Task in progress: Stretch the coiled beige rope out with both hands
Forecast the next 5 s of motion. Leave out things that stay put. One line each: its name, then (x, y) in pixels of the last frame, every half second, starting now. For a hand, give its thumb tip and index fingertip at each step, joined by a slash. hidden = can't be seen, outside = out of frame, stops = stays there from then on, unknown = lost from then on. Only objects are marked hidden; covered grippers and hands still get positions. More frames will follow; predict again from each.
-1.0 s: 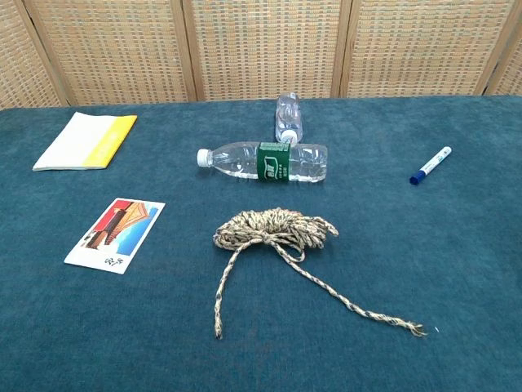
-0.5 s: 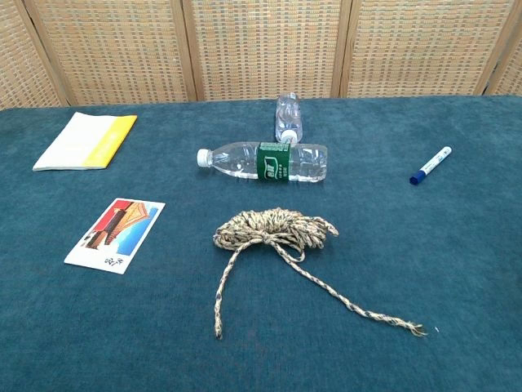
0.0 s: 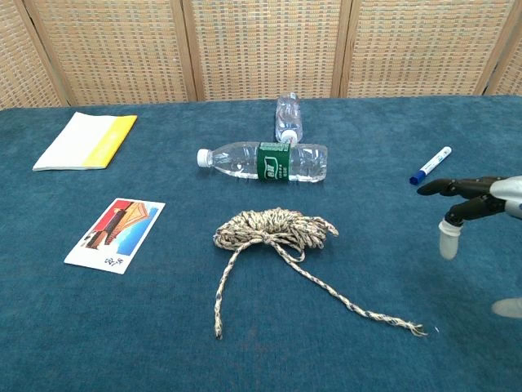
left robot hand: outside outside outside outside outside outside outside (67, 266)/(122, 216) (148, 286)/(184, 272) (185, 306)/(213, 297) (207, 324)/(228, 316)
right robot hand: (494, 308)/(448, 256) (432, 309)/(404, 280) (417, 319)/(398, 297) (413, 331)/(397, 311) (408, 324)/(401, 312) (403, 318)/(402, 311) (399, 312)/(397, 307) (398, 311)/(395, 306) (394, 310)/(392, 305) (396, 302)/(394, 298) (396, 304)/(394, 300)

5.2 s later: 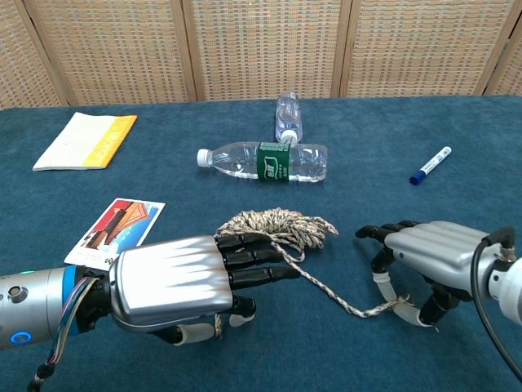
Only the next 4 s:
coiled beige rope: (277, 238) (277, 238) (277, 238) (277, 238) (275, 238) (270, 237) (268, 233) (267, 234) (272, 242)
left robot hand: (213, 330)/(232, 323) (215, 334)/(226, 329) (217, 335)/(220, 331) (214, 329)/(212, 324) (178, 284)/(176, 279) (116, 218)/(113, 213) (75, 188)/(72, 183) (41, 183)/(38, 178) (26, 202)/(80, 104)
right robot hand: (396, 306)/(393, 303) (393, 309)/(391, 305) (394, 309)/(391, 305) (396, 305)/(393, 301) (406, 280)/(404, 275) (453, 235)/(450, 229) (520, 204)/(516, 198) outside (520, 241)/(518, 155)

